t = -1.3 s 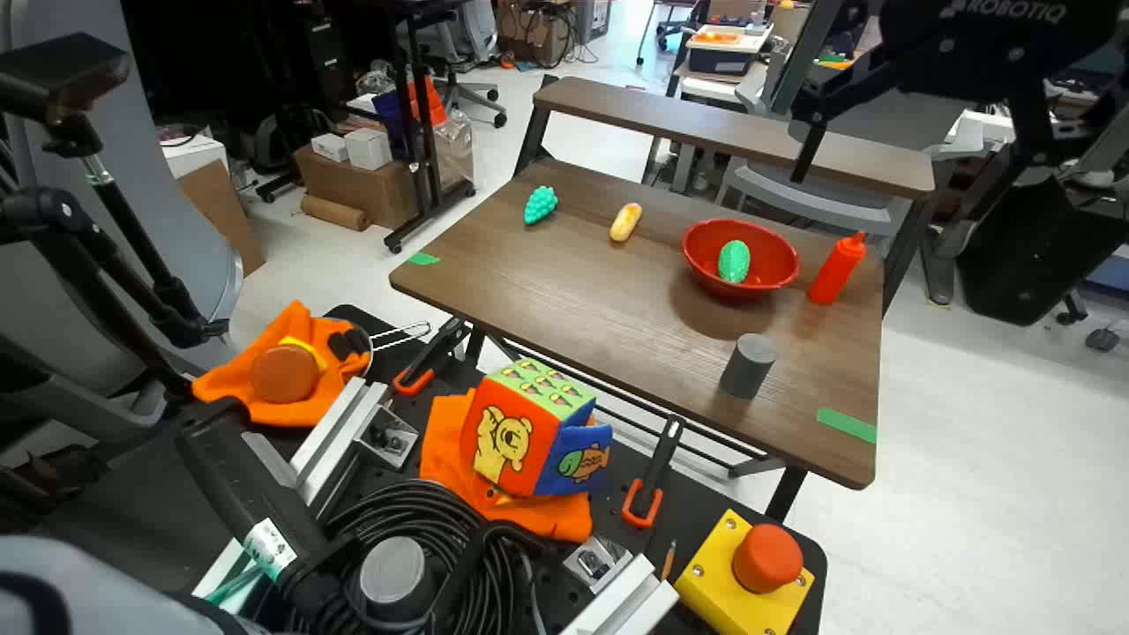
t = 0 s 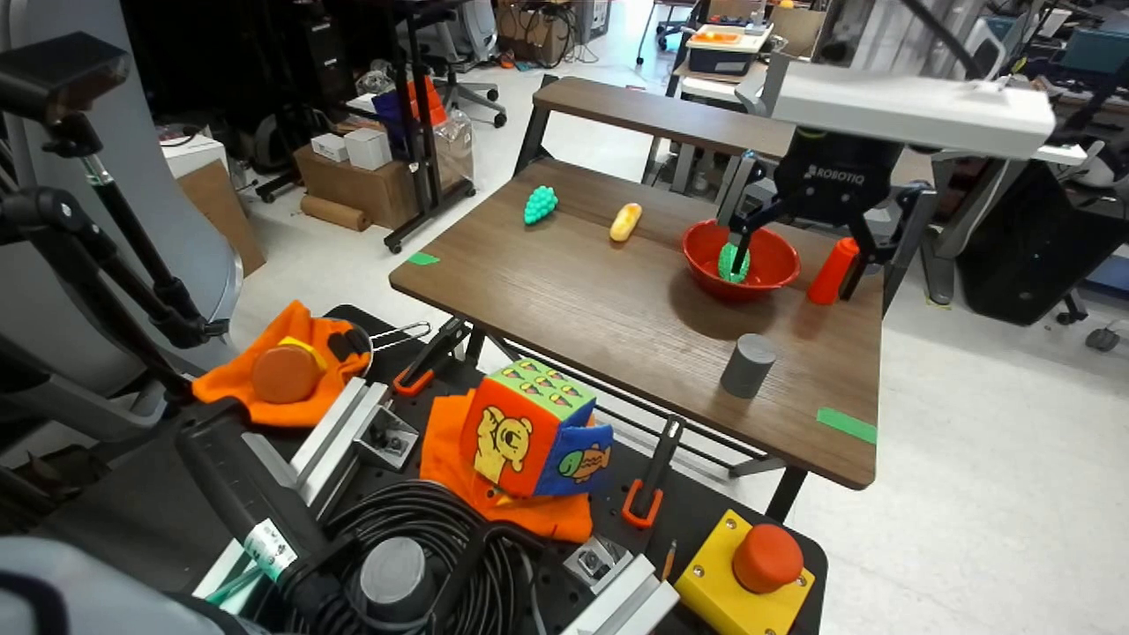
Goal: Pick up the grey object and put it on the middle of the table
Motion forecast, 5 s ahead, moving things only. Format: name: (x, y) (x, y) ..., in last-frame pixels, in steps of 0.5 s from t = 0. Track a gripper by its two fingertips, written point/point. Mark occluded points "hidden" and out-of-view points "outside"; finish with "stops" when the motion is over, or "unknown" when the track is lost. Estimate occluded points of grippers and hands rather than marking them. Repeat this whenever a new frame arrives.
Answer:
grey cylinder: (748, 365) (748, 365) (748, 365) (747, 365) (734, 355) (686, 303) (595, 277) (576, 289) (575, 294) (574, 299) (573, 303)
gripper: (840, 295)/(741, 272) (806, 335)/(722, 313) (802, 359)/(720, 337) (783, 367)/(722, 350) (757, 360)/(728, 352) (702, 307)/(683, 303) (605, 276)/(587, 274) (586, 287)/(569, 285) (586, 293)/(569, 291) (607, 284)/(555, 278) (640, 255)/(574, 246)

